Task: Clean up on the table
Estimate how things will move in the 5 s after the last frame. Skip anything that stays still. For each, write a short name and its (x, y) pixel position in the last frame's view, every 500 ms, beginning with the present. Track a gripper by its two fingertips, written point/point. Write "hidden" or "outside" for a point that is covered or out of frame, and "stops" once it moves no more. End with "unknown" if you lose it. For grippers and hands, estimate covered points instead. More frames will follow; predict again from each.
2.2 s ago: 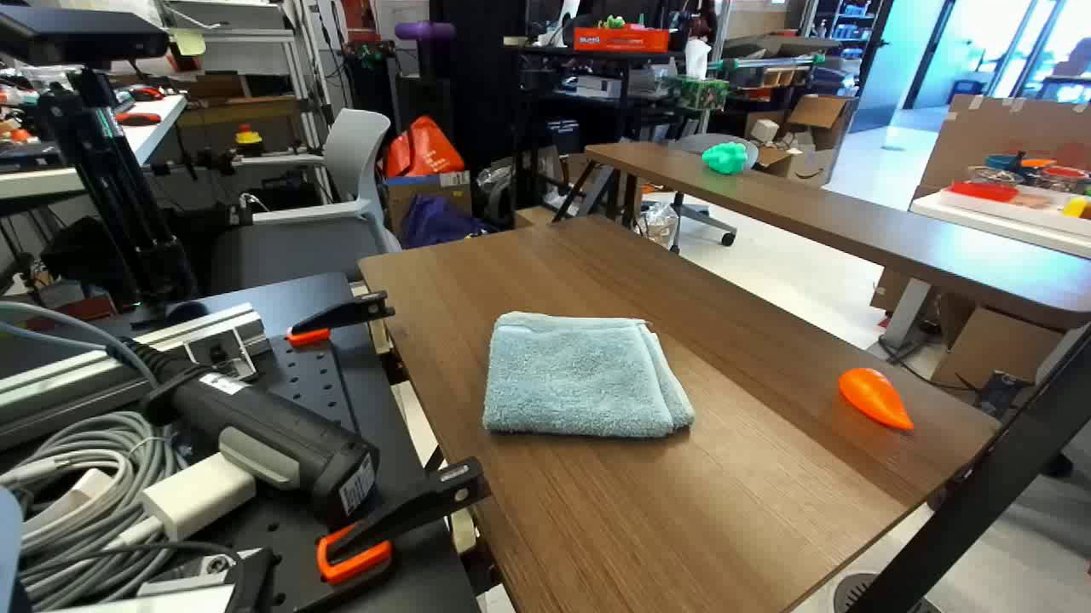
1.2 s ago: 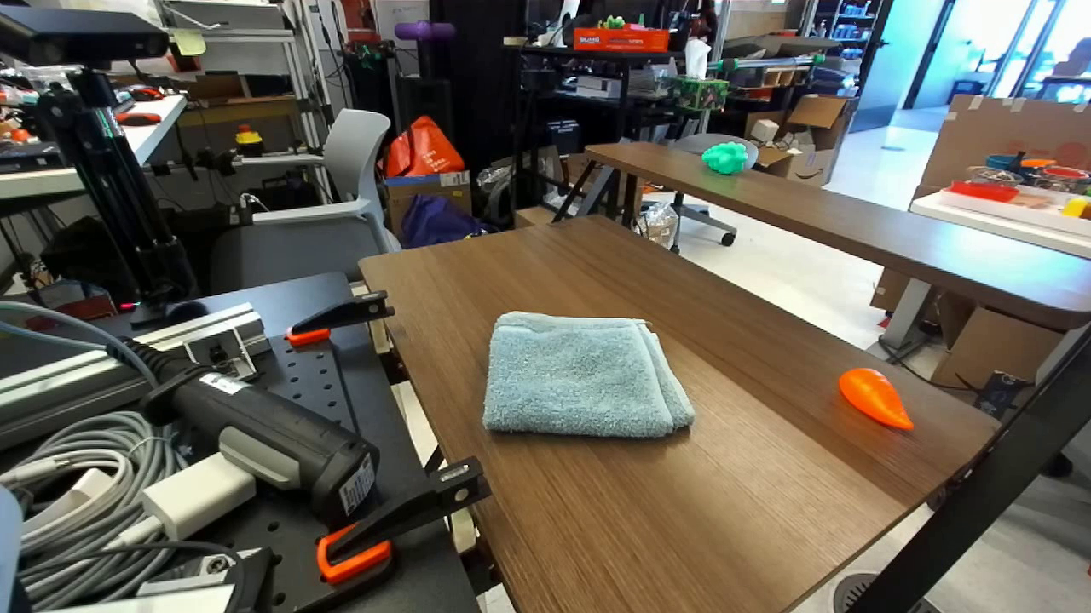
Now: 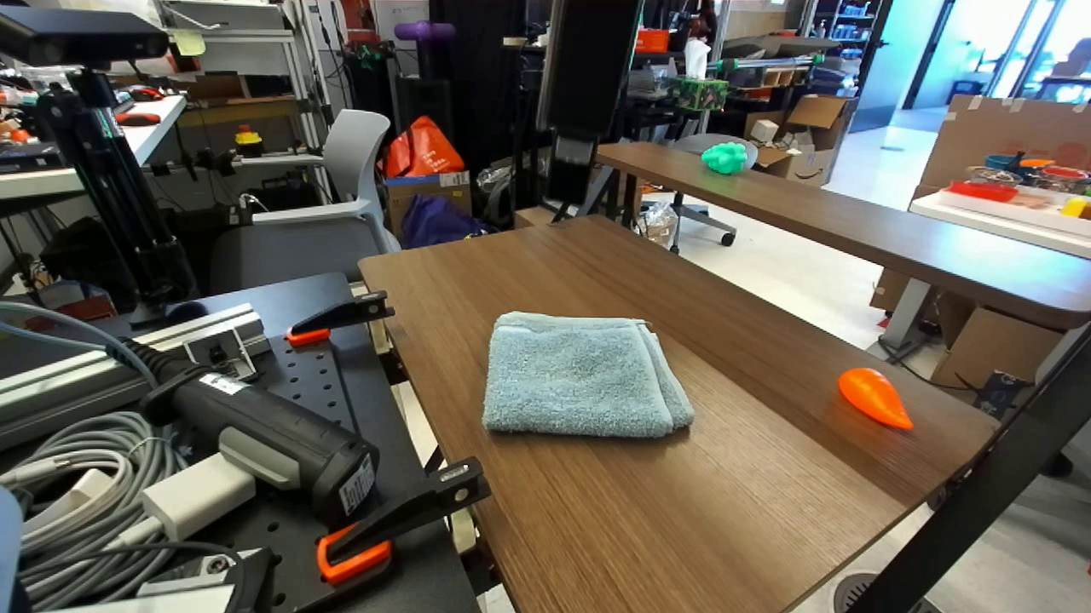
light blue folded towel: (581, 376) (581, 376) (581, 377) (583, 379) (613, 392) (667, 415) (738, 446) (642, 487) (605, 483) (589, 468) (569, 438)
gripper: (567, 194)/(580, 139) (545, 347)/(567, 283) (579, 342)/(604, 280) (574, 419)/(601, 360) (573, 434)/(601, 377) (649, 482)/(684, 417) (717, 522)/(759, 454) (640, 549)/(659, 461) (556, 532)/(555, 435) (494, 456)/(492, 387) (499, 424)/(505, 358)

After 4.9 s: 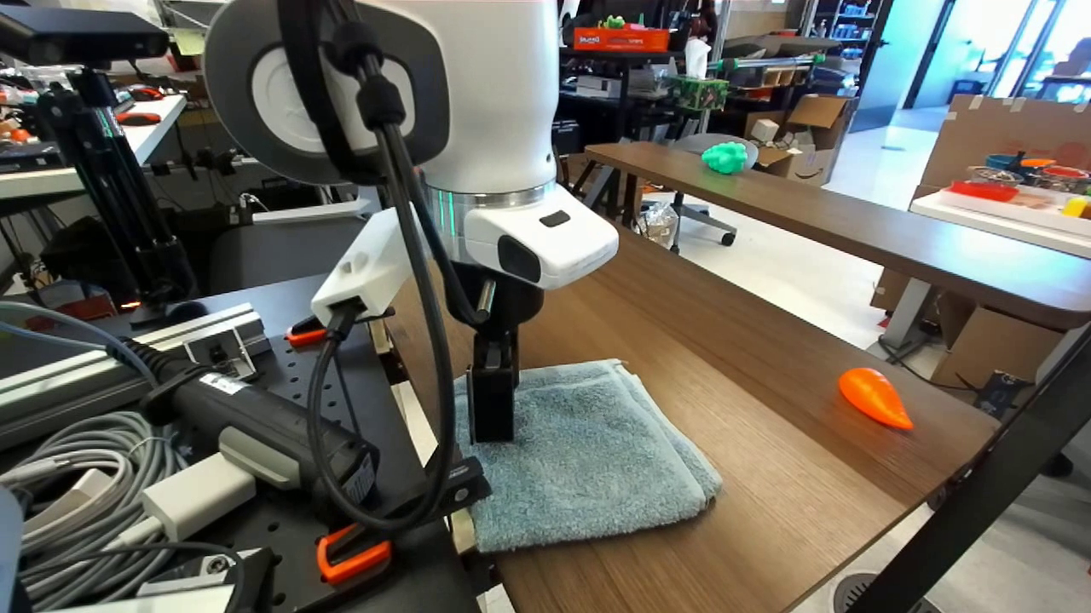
light blue folded towel: (576, 456) (551, 393) (551, 388) (551, 388) (554, 385) (551, 376) (501, 350) (469, 312) (485, 286) stops
gripper: (498, 443)/(500, 375) (490, 382)/(501, 322) (504, 345)/(514, 284) (531, 339)/(547, 274) (519, 432)/(549, 367) (529, 436)/(556, 374) (465, 409)/(486, 360) (440, 339)/(452, 300) (529, 305)/(549, 261) (619, 358)/(649, 306) (554, 271)/(581, 224)

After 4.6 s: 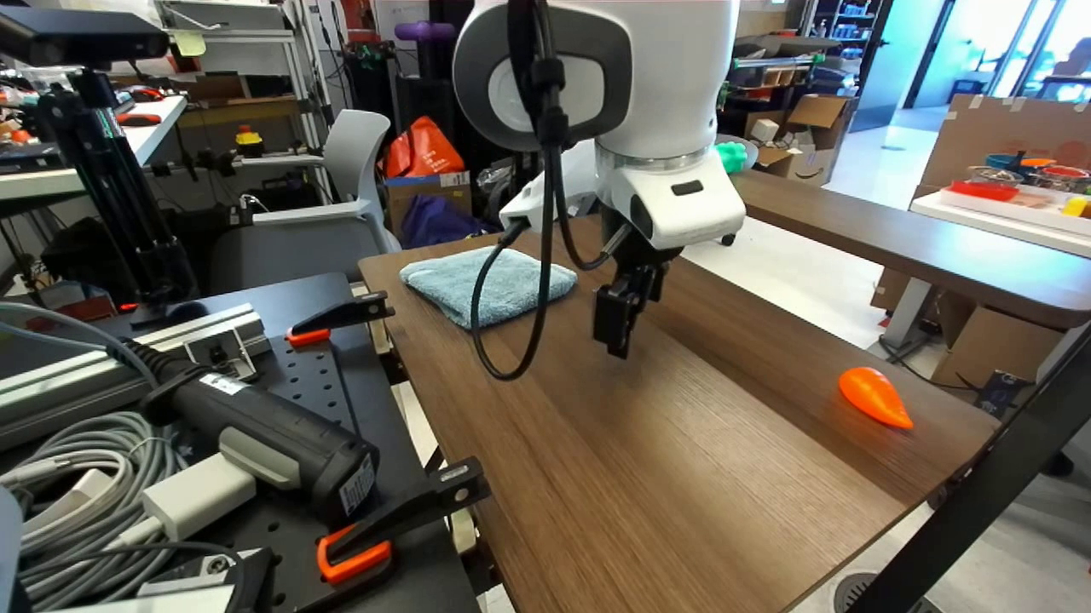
light blue folded towel: (488, 283) (488, 283) (486, 285) (491, 290) (522, 303) (570, 327) (583, 334) (652, 354) (666, 334) (642, 293) (610, 262)
gripper: (618, 352)/(648, 300) (533, 261)/(559, 216) (460, 289)/(490, 252) (449, 316)/(479, 279) (480, 329)/(514, 291) (522, 359)/(564, 325) (526, 364)/(569, 331) (583, 385)/(634, 356) (627, 380)/(684, 356) (593, 319)/(642, 302) (559, 283)/(602, 267)

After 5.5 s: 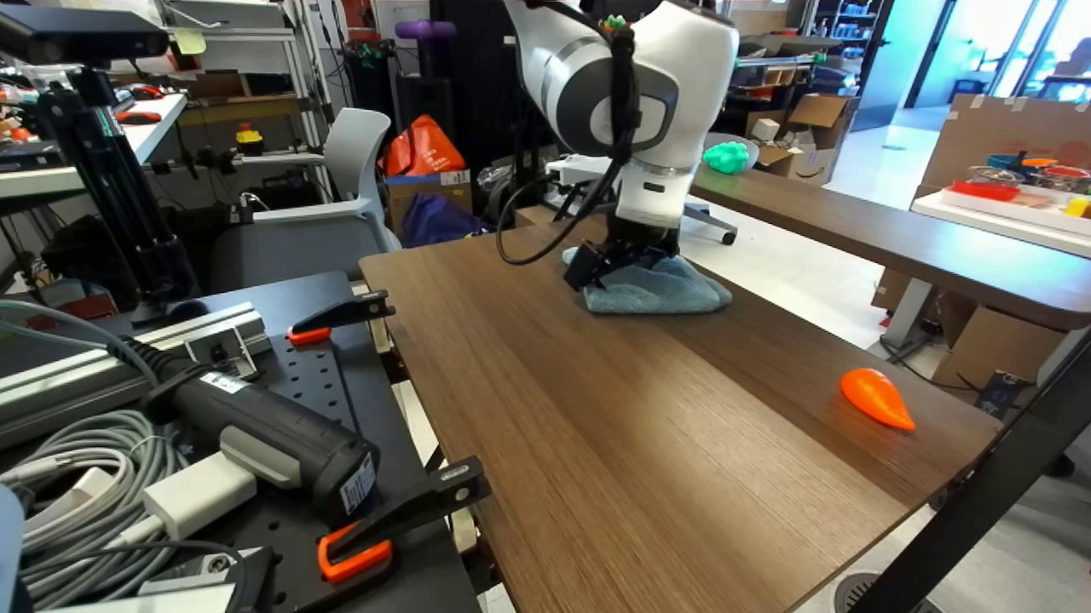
light blue folded towel: (646, 284) (670, 319) (634, 329) (594, 337) (563, 351) (576, 384) (520, 345) (541, 369) (606, 436) (646, 465) (708, 500)
gripper: (590, 306)/(636, 288) (610, 350)/(659, 328) (504, 327)/(540, 297) (454, 323)/(484, 292) (517, 393)/(558, 355) (528, 423)/(567, 383) (480, 378)/(509, 346) (489, 400)/(529, 368) (557, 475)/(622, 435) (571, 484)/(640, 443) (574, 485)/(644, 445)

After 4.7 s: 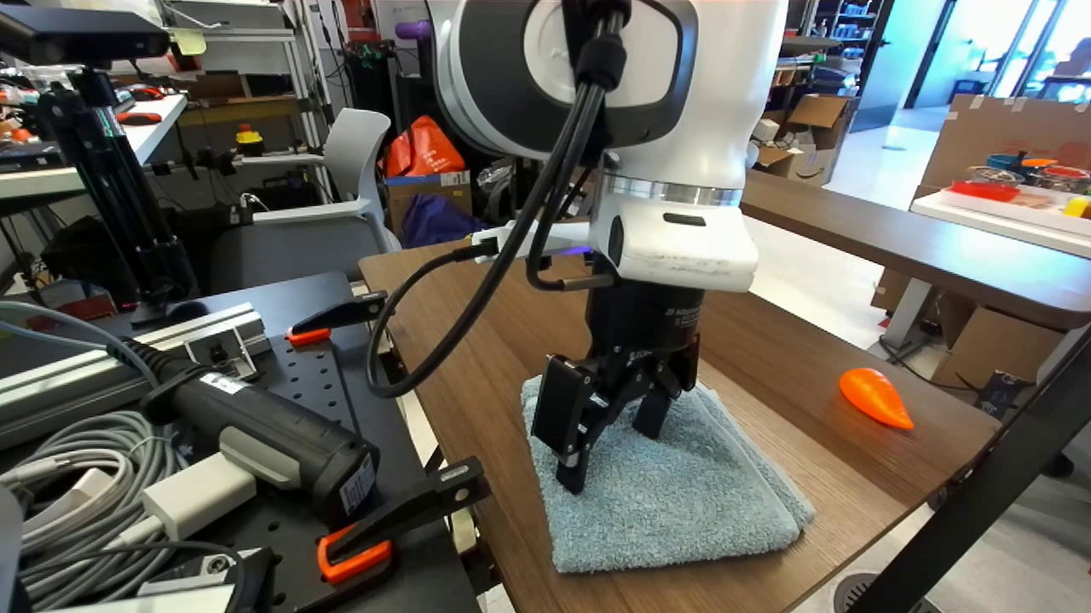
light blue folded towel: (660, 475) (732, 512) (805, 550) (750, 478) (638, 559) (603, 524) (591, 504) (591, 502) (596, 507) (615, 509) (684, 487)
gripper: (571, 484)/(640, 443) (596, 494)/(667, 454) (689, 545)/(772, 513) (645, 497)/(712, 463) outside/(605, 530) (486, 605)/(553, 515) (472, 532)/(541, 467) (474, 531)/(545, 467) (477, 536)/(554, 475) (485, 528)/(564, 472) (575, 474)/(654, 434)

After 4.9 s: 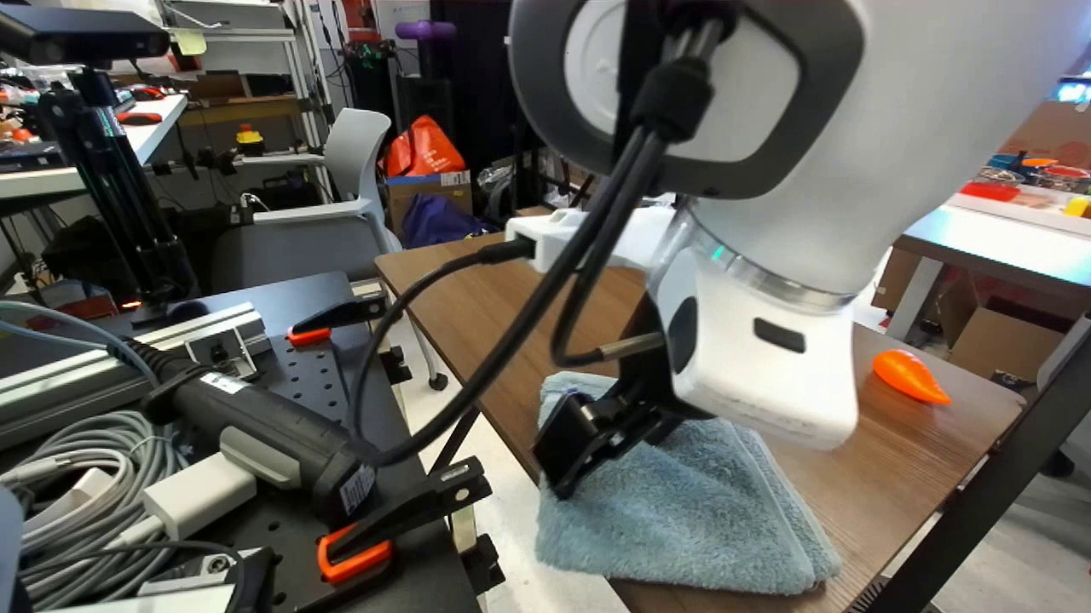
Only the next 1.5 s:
light blue folded towel: (678, 492) (717, 451) (702, 444) (684, 441)
gripper: (551, 492)/(632, 450) (640, 396)/(703, 365) (597, 387)/(655, 362) (594, 368)/(658, 323)

